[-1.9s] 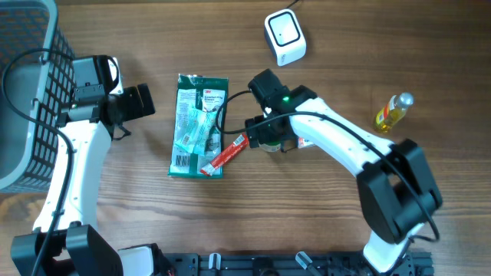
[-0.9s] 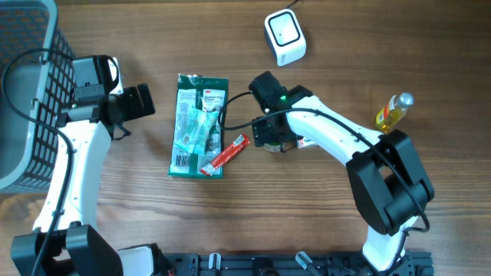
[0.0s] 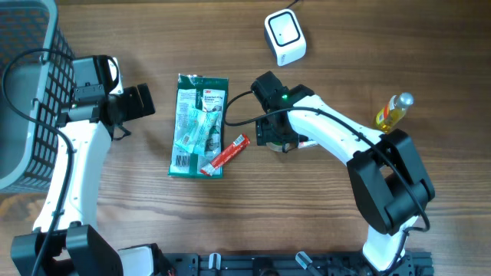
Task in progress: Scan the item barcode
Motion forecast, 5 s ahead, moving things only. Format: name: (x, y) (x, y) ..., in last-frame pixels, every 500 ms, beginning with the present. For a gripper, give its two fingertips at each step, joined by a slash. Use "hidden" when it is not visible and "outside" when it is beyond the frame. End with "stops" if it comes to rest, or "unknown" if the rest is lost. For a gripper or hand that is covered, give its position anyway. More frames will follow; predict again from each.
small jar with green lid: (278, 136) (279, 135) (283, 133) (278, 140) (271, 142) (278, 126) (290, 105) (302, 85) hidden hidden hidden
robot's right gripper: (265, 138)/(292, 136) (266, 138)/(291, 136) (273, 132)/(295, 133) (267, 137)/(285, 150) (256, 134)/(272, 153) (256, 132)/(271, 152) (269, 119)/(286, 132) (291, 85)/(314, 87) (286, 44)/(309, 41) (272, 12)/(294, 7) (266, 3)/outside

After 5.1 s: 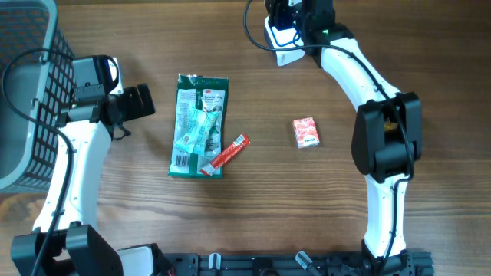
small jar with green lid: hidden (279, 6) hidden (347, 97) (349, 123) (349, 129) (349, 129) (354, 130) (365, 133) (376, 137) (381, 139)
robot's right gripper: (269, 3)/outside (271, 8)/(291, 5) (283, 10)/(305, 6) (334, 86)/(359, 86) (331, 127)/(360, 126) (330, 94)/(362, 95) (312, 120)/(314, 120) (336, 124)/(340, 123) (364, 120)/(370, 121) (330, 113)/(337, 114) (314, 126)/(319, 126)

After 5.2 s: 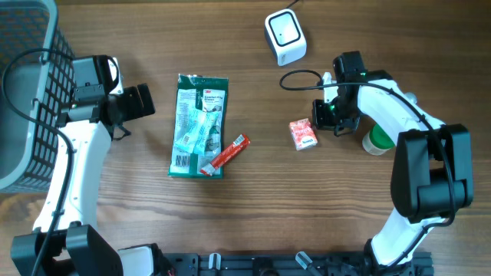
pink tissue pack: (303, 134) (301, 136) (299, 136) (299, 136) (299, 136) (298, 136) (297, 135) (296, 134) (296, 134) (294, 123) (292, 108)
robot's right gripper: (313, 126)/(318, 126) (311, 137)/(318, 138) (309, 138)/(316, 139) (302, 132)/(310, 133) (304, 133)/(313, 135) (305, 137)/(310, 138) (300, 130)/(307, 132) (302, 132)/(308, 134) (302, 135)/(308, 136) (300, 126)/(300, 127) (299, 107)/(299, 107)

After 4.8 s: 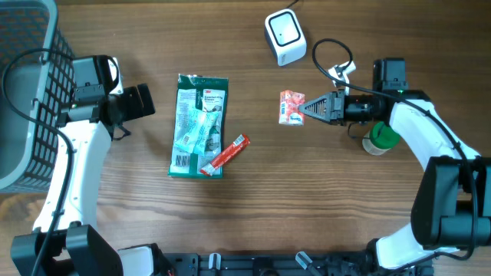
pink tissue pack: (292, 108) (292, 109) (296, 113) (301, 115) (318, 97) (310, 33) (291, 6) hidden hidden hidden (339, 113)
robot's right gripper: (300, 109)/(300, 109) (300, 110)/(300, 110) (306, 113)/(306, 113) (307, 114)/(307, 114) (333, 100)/(334, 100) (314, 30)/(314, 30) (303, 14)/(303, 13) (297, 15)/(297, 15) (304, 31)/(304, 31) (354, 67)/(354, 67) (344, 109)/(344, 109)

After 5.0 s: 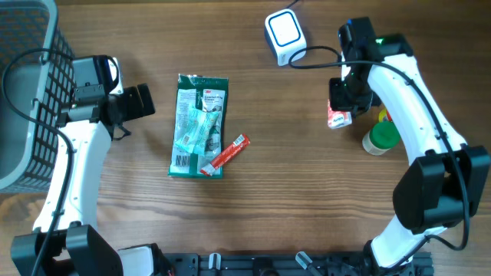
small jar with green lid: (381, 139) (381, 139) (381, 139) (381, 139) (381, 139) (381, 139) (383, 140) (395, 145) stops
pink tissue pack: (339, 113) (335, 126) (335, 126) (337, 127) (349, 130) (349, 130) (353, 132) (370, 138) hidden (371, 133) (371, 133)
robot's right gripper: (344, 109)/(344, 109) (331, 115)/(345, 115) (315, 111)/(324, 111) (319, 124)/(327, 124) (315, 119)/(325, 119) (325, 119)/(335, 119) (330, 123)/(341, 123) (351, 130)/(362, 131) (285, 123)/(292, 125) (225, 146)/(226, 146) (227, 144)/(227, 144)

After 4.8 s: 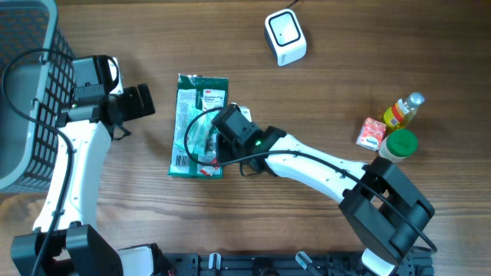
red stick sachet: (226, 154) (228, 153) (241, 145) (249, 140) (249, 140) (248, 141) (253, 141) (259, 139) (262, 138) stops
robot's right gripper: (225, 147)/(225, 147) (231, 150)/(231, 150) (257, 123)/(258, 123) (246, 144)/(253, 142) (245, 149)/(251, 149) (245, 152)/(249, 152) (243, 156)/(249, 156) (257, 145)/(266, 144) (262, 155)/(269, 155) (263, 158)/(267, 159) (260, 150)/(270, 149)

